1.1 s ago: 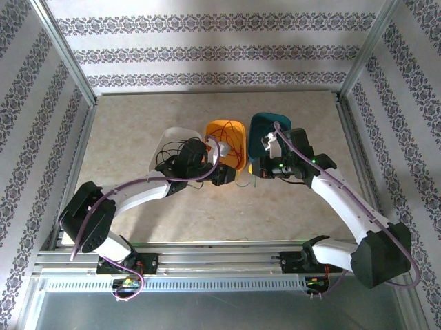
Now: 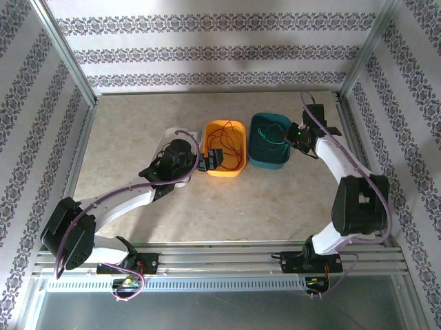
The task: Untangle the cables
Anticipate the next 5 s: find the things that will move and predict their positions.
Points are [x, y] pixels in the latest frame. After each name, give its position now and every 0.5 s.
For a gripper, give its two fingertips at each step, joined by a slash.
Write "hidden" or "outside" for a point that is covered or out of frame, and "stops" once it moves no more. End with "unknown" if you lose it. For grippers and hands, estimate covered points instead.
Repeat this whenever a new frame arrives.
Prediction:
white plastic bin: [175, 156] [175, 156] [175, 156] [176, 155] [178, 148] [179, 144] stops
black cable: [177, 155] [177, 155] [177, 155] [177, 154] [179, 148] [180, 144] stops
robot's left gripper: [199, 149]/[220, 151] [195, 152]/[217, 153] [167, 156]/[190, 152] [141, 188]/[162, 178] [158, 194]/[179, 187] [179, 175]/[200, 171] [133, 140]/[159, 134] [112, 165]/[135, 159] [120, 154]/[144, 150] [126, 156]/[150, 154] [128, 154]/[151, 153]
robot's right gripper: [287, 139]/[287, 139] [281, 137]/[286, 143] [277, 142]/[283, 146] [269, 167]/[278, 170] [273, 169]/[281, 172] [293, 162]/[302, 166] [294, 161]/[319, 166] [294, 147]/[319, 151] [291, 147]/[315, 149] stops

